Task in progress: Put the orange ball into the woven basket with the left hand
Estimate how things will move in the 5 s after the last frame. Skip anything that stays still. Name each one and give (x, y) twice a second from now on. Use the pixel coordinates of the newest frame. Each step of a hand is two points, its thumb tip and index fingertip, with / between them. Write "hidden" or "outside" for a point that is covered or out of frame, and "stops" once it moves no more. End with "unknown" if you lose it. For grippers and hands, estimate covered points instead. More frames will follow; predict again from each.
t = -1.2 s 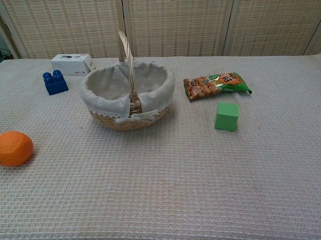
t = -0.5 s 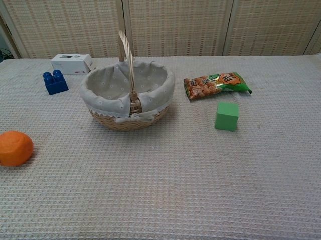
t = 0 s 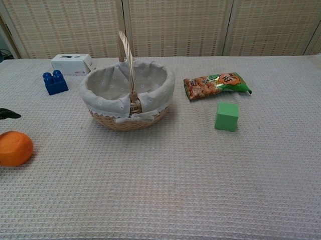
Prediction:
orange ball: (14, 149) (14, 149) (15, 149) (17, 145) (17, 139) (23, 93) (57, 68) (84, 65) (89, 62) (92, 60) (101, 61)
left robot hand: (0, 161)/(21, 116) (3, 166)/(27, 122) (7, 168)/(33, 125) (10, 163)/(33, 124) (12, 156)/(31, 122) (23, 111)/(35, 77) (58, 85)/(67, 52) (85, 81)/(92, 50) (91, 78)/(96, 46) (95, 76)/(97, 42) (104, 76)/(104, 38)

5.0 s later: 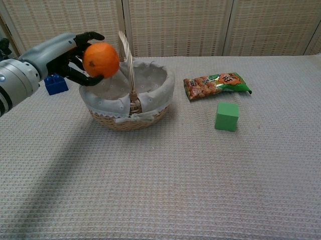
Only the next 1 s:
orange ball: (101, 61) (126, 79) (146, 94)
left robot hand: (104, 76)/(104, 38) (99, 84)/(102, 43) (39, 107)/(54, 64)

